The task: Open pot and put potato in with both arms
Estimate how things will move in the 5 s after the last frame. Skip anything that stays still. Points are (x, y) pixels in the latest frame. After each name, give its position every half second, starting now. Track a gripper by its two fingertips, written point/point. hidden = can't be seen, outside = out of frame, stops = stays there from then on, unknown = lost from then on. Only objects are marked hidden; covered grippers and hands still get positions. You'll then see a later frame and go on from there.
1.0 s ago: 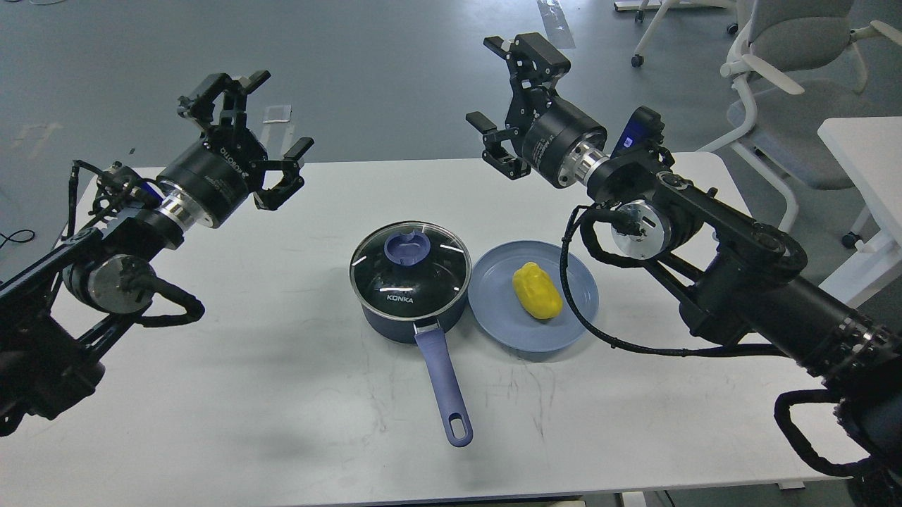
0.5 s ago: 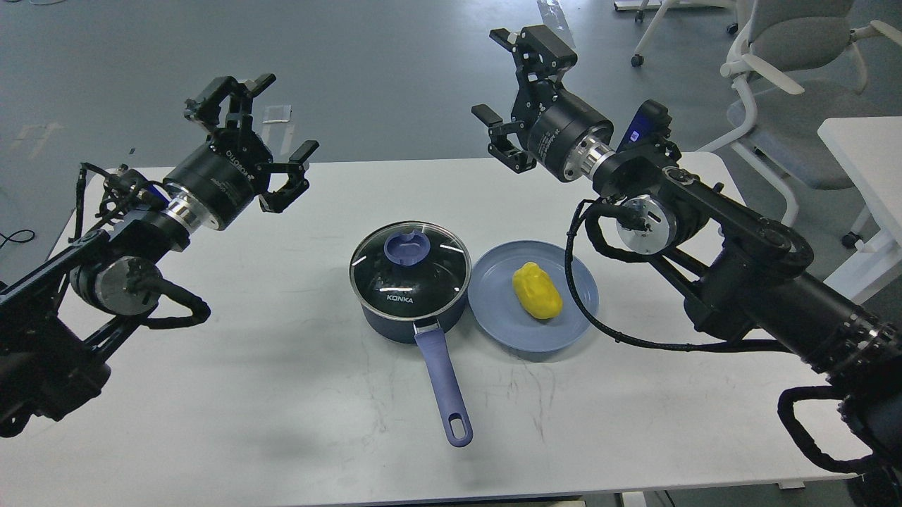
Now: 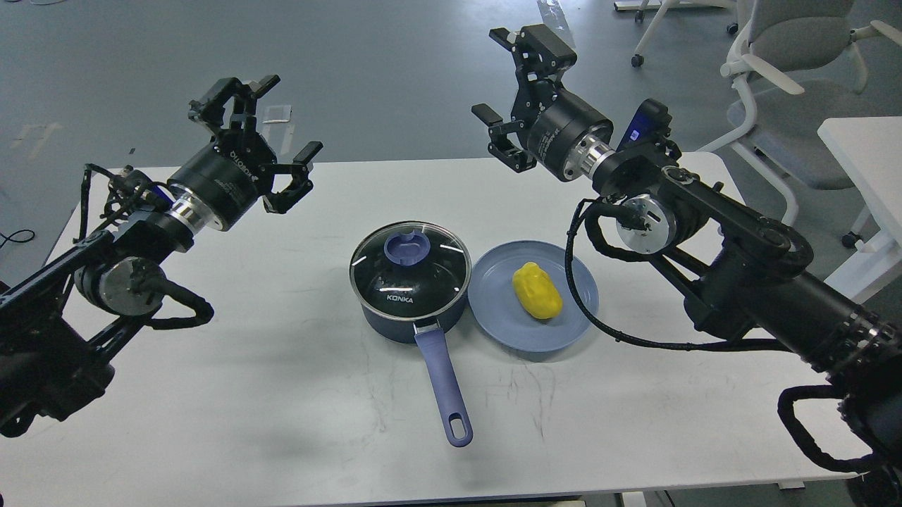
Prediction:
glass lid with blue knob: (409, 266) (409, 266) (409, 266) (409, 266) (409, 266) (409, 266) (409, 266) (409, 266) (412, 268) (423, 274) (406, 247)
robot's left gripper: (264, 77)/(307, 136) (267, 79)/(310, 138) (266, 76)/(306, 136) (391, 139)/(353, 140) (433, 245)/(392, 206) (431, 262)/(391, 225) (439, 261)/(399, 224) (442, 258)/(402, 220) (444, 259)/(404, 224) (442, 262)/(430, 250) (430, 221)/(417, 211)
robot's right gripper: (497, 34)/(479, 103) (501, 34)/(482, 103) (521, 26)/(500, 96) (610, 9)/(577, 76) (659, 14)/(621, 80) (661, 16)/(624, 81) (669, 14)/(632, 79) (678, 13)/(640, 78) (681, 24)/(643, 88) (681, 31)/(644, 94) (680, 34)/(644, 97)

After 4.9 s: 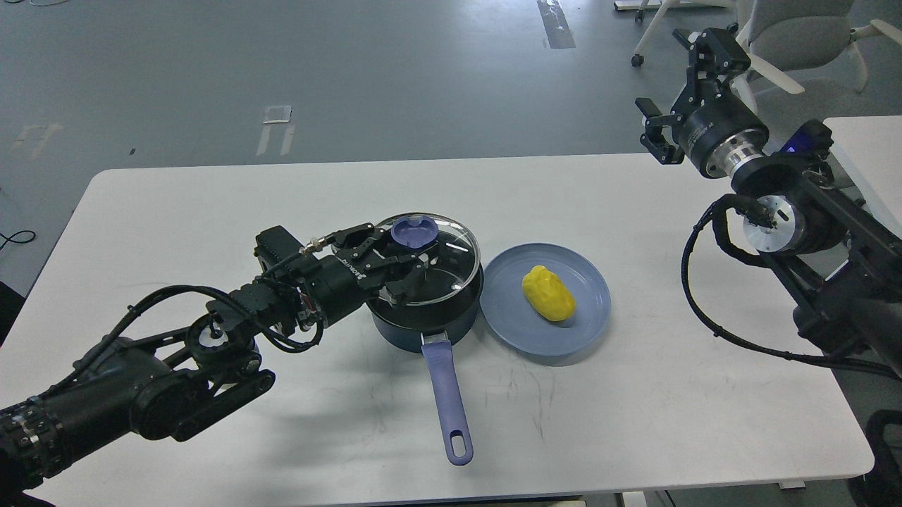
glass lid with blue knob: (420, 258) (336, 197) (251, 285) (260, 294) (269, 301) stops
yellow potato: (550, 293) (550, 293) (550, 293) (550, 293) (550, 293) (550, 293) (550, 293) (549, 293) (533, 282) (468, 203) (429, 267)
robot's left gripper: (434, 236)/(421, 226) (333, 183)/(319, 172) (260, 266)/(240, 257) (277, 277)/(246, 264) (278, 257)/(235, 243) (217, 24)/(229, 83) (247, 33)/(275, 98) (235, 32)/(266, 96) (232, 34)/(264, 97) stops
robot's right gripper: (680, 34)/(644, 97) (680, 32)/(644, 95) (688, 32)/(652, 95) (691, 33)/(655, 96) (693, 31)/(656, 94) (625, 58)/(638, 104) (558, 263)/(589, 233) (534, 284)/(566, 262) (529, 302)/(542, 294) (495, 187)/(508, 181) (388, 263)/(427, 245)

